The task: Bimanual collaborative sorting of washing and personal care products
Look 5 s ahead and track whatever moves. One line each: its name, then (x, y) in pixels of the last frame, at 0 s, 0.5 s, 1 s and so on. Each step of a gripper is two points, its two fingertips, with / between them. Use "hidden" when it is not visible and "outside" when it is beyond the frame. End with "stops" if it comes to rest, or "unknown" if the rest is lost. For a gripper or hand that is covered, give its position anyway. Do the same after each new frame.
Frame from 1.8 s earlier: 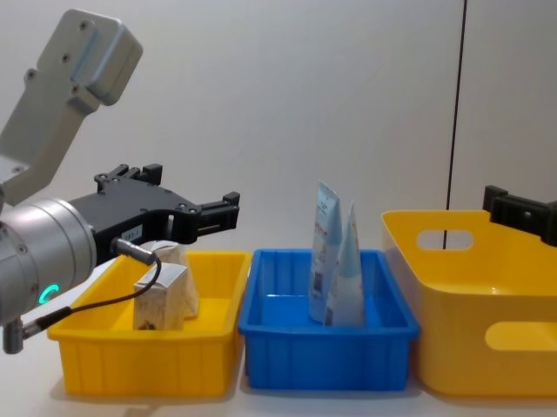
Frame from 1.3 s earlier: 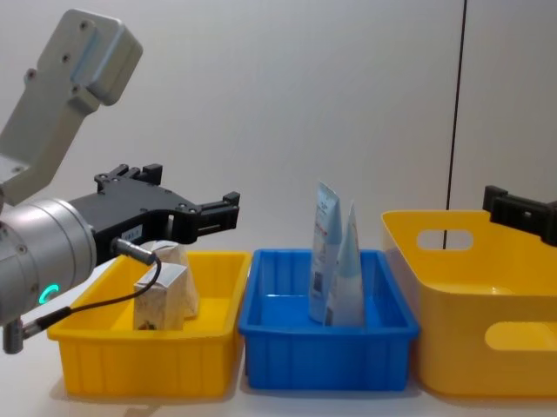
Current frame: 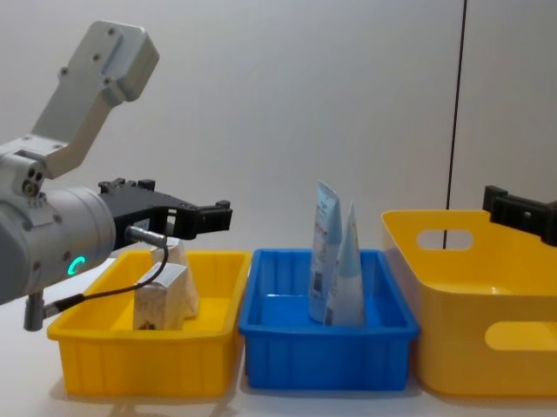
white floral soap box: (161, 308) (161, 308) (161, 308) (161, 308) (161, 308) (161, 308) (159, 308) (150, 308) (145, 303) (150, 256) (165, 190)
left gripper: (225, 213)/(150, 190) (213, 237)/(138, 212) (201, 263)/(127, 237) (193, 281)/(118, 258) (190, 295)/(114, 273) (187, 298)/(122, 281) (180, 299)/(130, 286) (166, 297)/(136, 289) (160, 292)/(132, 284) (161, 242)/(135, 233) (172, 172)/(147, 162)

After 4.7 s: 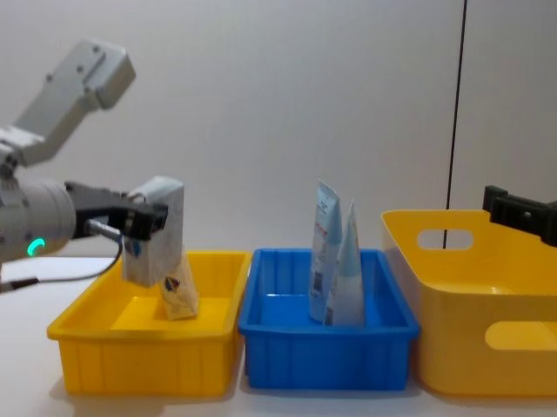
white floral soap box: (153, 231) (172, 162) (208, 136) (250, 133) (289, 145) (298, 155) (279, 166) (260, 177) (250, 183) (253, 183) (260, 185)
left gripper: (163, 215)/(137, 206) (178, 143)/(153, 132) (210, 112)/(187, 100) (248, 107)/(225, 92) (282, 118)/(260, 101) (289, 129)/(269, 110) (270, 140)/(251, 120) (252, 151)/(233, 130) (241, 157)/(224, 136) (243, 156)/(228, 135) (248, 156)/(232, 134)

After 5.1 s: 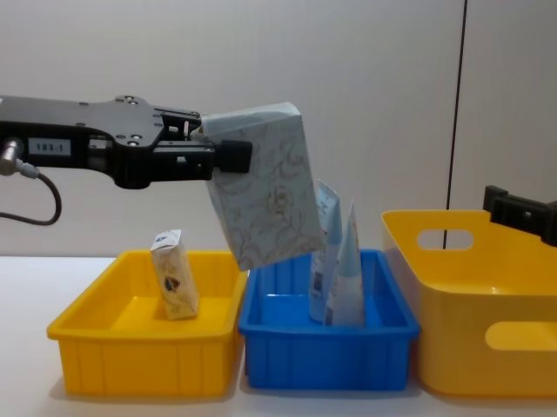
white floral soap box: (262, 185) (266, 186) (271, 187) stops
right gripper: (488, 198)/(555, 181) (488, 198)/(555, 181) (488, 198)/(555, 181) (480, 195)/(546, 178) (458, 189)/(520, 172) (433, 187)/(485, 170) (411, 194)/(443, 175) (411, 182)/(429, 163) (418, 173)/(424, 156) (415, 176)/(412, 158) (395, 188)/(386, 169)

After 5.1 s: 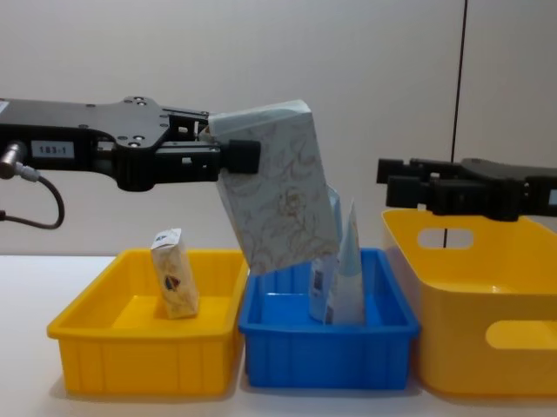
white floral soap box: (273, 187) (273, 187) (273, 187) (273, 187) (273, 187) (273, 187) (271, 182) (303, 171) (367, 154) (419, 148) (453, 148)
left gripper: (257, 157)/(242, 134) (257, 157)/(242, 134) (257, 157)/(242, 134) (257, 158)/(242, 133) (258, 158)/(242, 133) (259, 159)/(243, 132) (261, 172)/(241, 124) stops
right gripper: (390, 191)/(380, 171) (368, 200)/(353, 177) (340, 207)/(326, 181) (318, 211)/(307, 185) (301, 212)/(294, 187) (284, 212)/(282, 189) (281, 208)/(279, 186) (312, 196)/(310, 176) (374, 179)/(372, 162) (423, 171)/(424, 156) (452, 169)/(459, 157)

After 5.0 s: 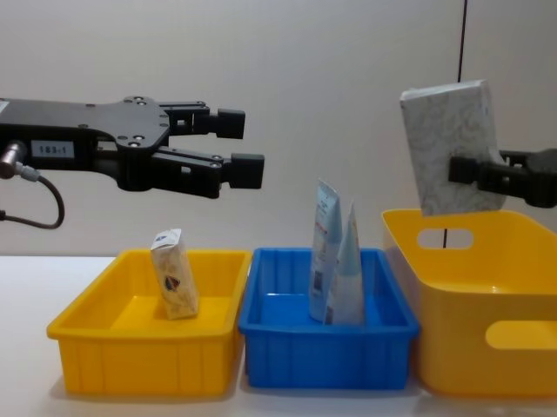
white floral soap box: (453, 148) (475, 149) (486, 151) (481, 168) (485, 187) (484, 200) (474, 226) (453, 292) stops
right gripper: (452, 169)/(459, 157) (470, 169)/(480, 159) (480, 170)/(493, 161) (477, 186)/(492, 175) (480, 204)/(496, 194) (478, 210)/(503, 199) (470, 211)/(509, 199) (461, 207)/(510, 193) (455, 199)/(509, 184) (434, 195)/(490, 182) (406, 214)/(464, 200)

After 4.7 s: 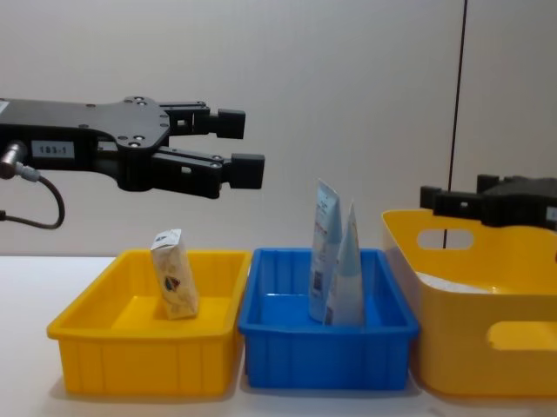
light blue and white tube: (346, 280) (346, 280) (346, 280) (346, 280) (346, 280) (346, 280) (345, 280) (340, 280) (339, 279) (350, 272) (355, 242)
right gripper: (423, 197)/(480, 184) (394, 226)/(453, 211) (370, 237)/(430, 221) (346, 249)/(407, 231) (331, 250)/(390, 233) (318, 249)/(376, 233) (311, 247)/(362, 234) (324, 242)/(351, 235) (338, 238)/(347, 235) (350, 228)/(360, 226) (357, 197)/(366, 194)

